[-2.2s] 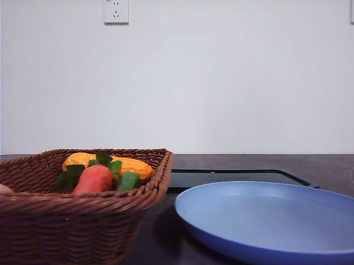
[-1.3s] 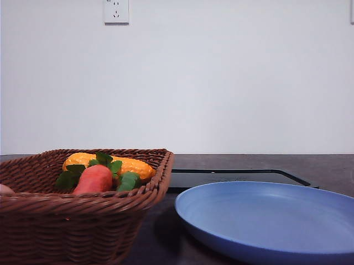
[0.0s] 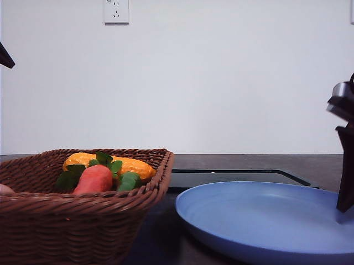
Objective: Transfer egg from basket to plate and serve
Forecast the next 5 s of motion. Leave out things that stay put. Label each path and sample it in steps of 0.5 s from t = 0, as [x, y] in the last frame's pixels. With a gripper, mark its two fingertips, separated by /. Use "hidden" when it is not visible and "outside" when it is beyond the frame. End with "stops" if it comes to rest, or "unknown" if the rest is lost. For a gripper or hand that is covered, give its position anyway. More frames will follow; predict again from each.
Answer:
blue plate: [277, 223] [281, 210] [288, 190] [294, 170] [294, 169] [293, 168] [293, 166] [292, 165] [282, 155] [260, 140] [253, 137]
brown egg: [0, 200] [0, 200] [0, 200] [0, 200] [0, 200] [0, 200] [0, 200] hidden [73, 104] [176, 24] [224, 85]
robot's left gripper: outside/[12, 68] outside/[14, 67] outside/[7, 45] outside/[4, 101] outside/[9, 182] outside/[22, 183] outside/[16, 217] outside [70, 110]/[81, 109] [178, 23]/[188, 17] [231, 97]/[242, 93]
robot's right gripper: [339, 202]/outside [341, 216]/[341, 216] outside [353, 150]/[353, 150] [353, 150]/[353, 150] [353, 149]/[353, 149] [351, 147]/[351, 147] [349, 146]/[349, 146] [345, 144]/[345, 144] [317, 131]/[317, 131] [312, 131]/[312, 131]

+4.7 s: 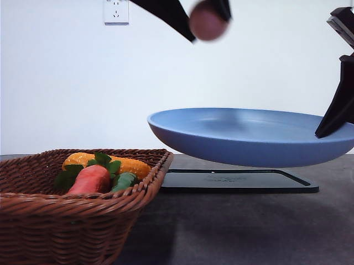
blue plate: [253, 137] [253, 137] [256, 142] [262, 152] [258, 148] [246, 163] [242, 172] stops
brown egg: [209, 20] [232, 118] [233, 123] [229, 133] [216, 139] [206, 155] [206, 163] [208, 163] stops
robot's left gripper: [212, 38]/[223, 32] [231, 130]/[243, 128] [221, 134]/[255, 130] [204, 72]/[236, 59] outside outside outside outside [79, 8]/[79, 8] [37, 2]/[37, 2] [0, 49]/[0, 49]
robot's right gripper: [312, 131]/[312, 131] [312, 132]/[312, 132] [315, 135]/[315, 135] [334, 149]/[334, 149] [314, 141]/[314, 141] [284, 165]/[284, 165] [279, 167]/[289, 174] [303, 114]/[304, 115] [309, 10]/[309, 10] [311, 1]/[311, 1] [311, 75]/[311, 75]

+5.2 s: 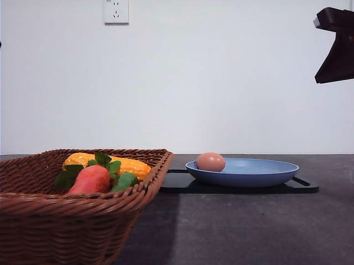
robot's left gripper: [2, 47]/[2, 47] outside outside outside outside stops
robot's right gripper: [311, 75]/[311, 75] [311, 75]/[311, 75] [311, 75]/[311, 75] [311, 75]/[311, 75] [311, 75]/[311, 75] [311, 75]/[311, 75] [311, 75]/[311, 75] outside outside outside outside

